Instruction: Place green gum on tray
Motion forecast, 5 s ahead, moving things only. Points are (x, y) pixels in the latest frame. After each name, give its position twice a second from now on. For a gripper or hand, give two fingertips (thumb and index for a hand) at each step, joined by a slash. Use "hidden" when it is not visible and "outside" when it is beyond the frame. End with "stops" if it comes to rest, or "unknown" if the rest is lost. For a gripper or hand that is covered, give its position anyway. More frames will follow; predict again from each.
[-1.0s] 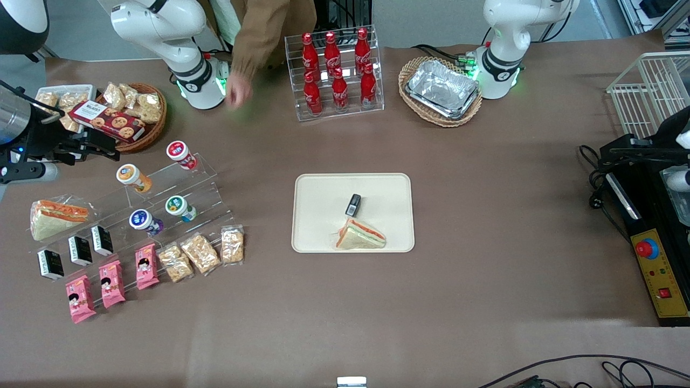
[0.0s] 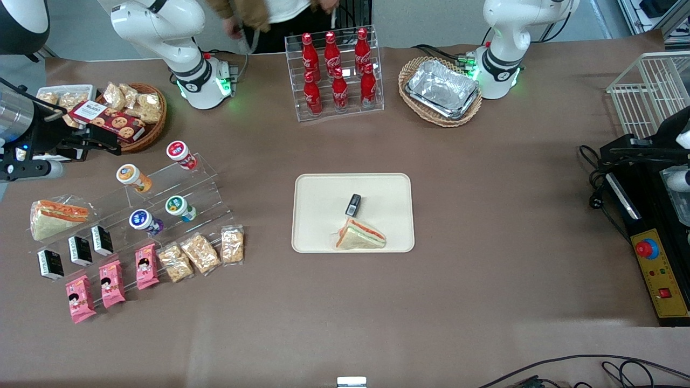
green-lidded gum bottle: (180, 208) (180, 208) (180, 208) (180, 208) (180, 208) (180, 208) (180, 208) (179, 206) (160, 190) (148, 166) (207, 142)
human hand on the left: (238, 29)/(235, 38) (298, 25)/(297, 33) (305, 26)/(303, 35) (295, 28)/(293, 37) (285, 31)/(282, 40) (321, 17)/(317, 26) (308, 18)/(304, 28) (309, 17)/(306, 27) (297, 14)/(294, 23) (274, 10)/(271, 20) (263, 8)/(259, 16)
gripper: (79, 155)/(120, 151) (90, 153)/(128, 147) (115, 174)/(150, 168) (141, 190)/(173, 183) (152, 200)/(183, 194) (159, 210)/(189, 204) (170, 212)/(195, 207) (171, 212)/(189, 207) (145, 191)/(166, 185) (123, 166)/(145, 158) (198, 128)/(222, 125)

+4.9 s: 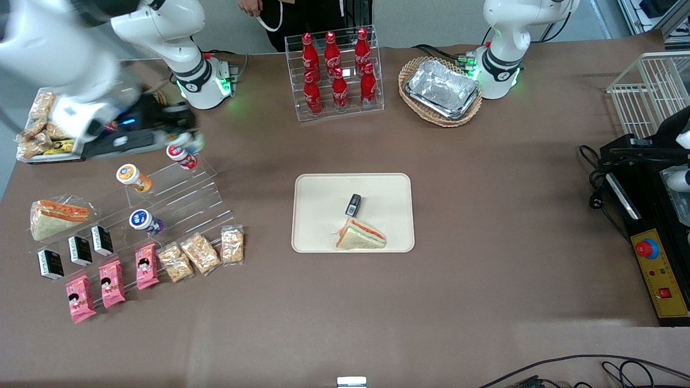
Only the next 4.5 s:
green-lidded gum bottle: (187, 141) (266, 143) hidden hidden hidden hidden (328, 185) stops
human hand on the left: (261, 8)/(257, 16) (270, 9)/(266, 16) (281, 6)/(277, 14) outside outside outside outside outside outside (267, 24)/(264, 33)
gripper: (171, 138)/(195, 134) (252, 139)/(275, 138) (296, 165)/(315, 165) (309, 180)/(326, 180) (317, 186)/(334, 184) (313, 185)/(338, 184) (293, 190)/(323, 189) (214, 178)/(250, 175) (133, 164)/(172, 159) (65, 161)/(106, 154)

